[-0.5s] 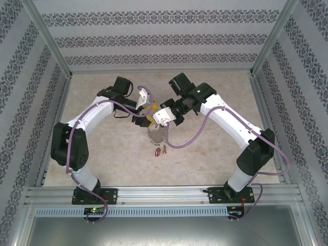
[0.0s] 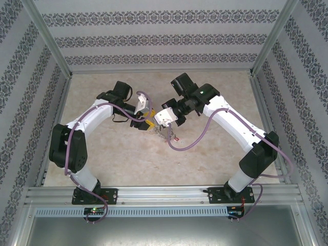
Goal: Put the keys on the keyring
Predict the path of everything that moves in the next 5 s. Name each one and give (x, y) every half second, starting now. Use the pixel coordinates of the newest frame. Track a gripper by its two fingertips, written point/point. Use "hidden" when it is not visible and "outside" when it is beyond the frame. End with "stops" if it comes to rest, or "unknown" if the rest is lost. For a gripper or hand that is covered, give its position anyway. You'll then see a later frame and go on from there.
large grey metal keyring plate: (160, 130) (159, 131) (158, 131) (156, 128) (151, 121) (143, 99) (139, 84) (139, 81) (140, 88) (141, 99) (140, 105)
key with red tag: (175, 138) (170, 142) (166, 146) (172, 134) (159, 133) (152, 113) hidden hidden hidden (151, 109) (135, 97)
key with red tag: (173, 135) (173, 139) (174, 143) (175, 130) (166, 127) (150, 105) (141, 92) (140, 91) (141, 92) hidden hidden
key with black tag: hidden hidden hidden hidden hidden (158, 98) (152, 94) (149, 93) (150, 98) (154, 105) hidden
robot's left gripper: (156, 118)/(155, 126) (155, 119)/(154, 125) (154, 122)/(154, 125) (151, 122)/(151, 122) (146, 117)/(146, 117) (139, 98)/(139, 98) (134, 85)/(134, 85) (131, 79)/(131, 79) (135, 94)/(135, 94) (139, 98)/(139, 98) (141, 98)/(141, 98)
robot's right gripper: (161, 122)/(161, 122) (163, 122)/(163, 121) (162, 121)/(162, 121) (164, 120)/(164, 120) (163, 122)/(161, 119) (161, 116)/(159, 104) (167, 120)/(167, 97) (170, 118)/(174, 98) (172, 113)/(179, 94) (177, 111)/(187, 94) (177, 112)/(188, 97)

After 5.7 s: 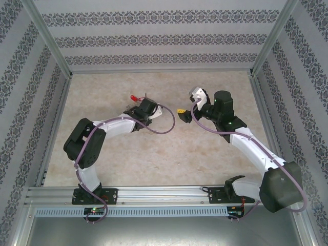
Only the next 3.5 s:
robot's left gripper: (143, 111)/(146, 116) (141, 99)/(152, 115) (93, 105)/(112, 108) (90, 122)/(109, 122) (88, 116)/(107, 115) (95, 118)/(113, 118) stops
robot's right gripper: (178, 109)/(190, 95) (198, 100)/(216, 94) (211, 106)/(230, 104) (209, 115)/(226, 114) (211, 113)/(228, 113) stops

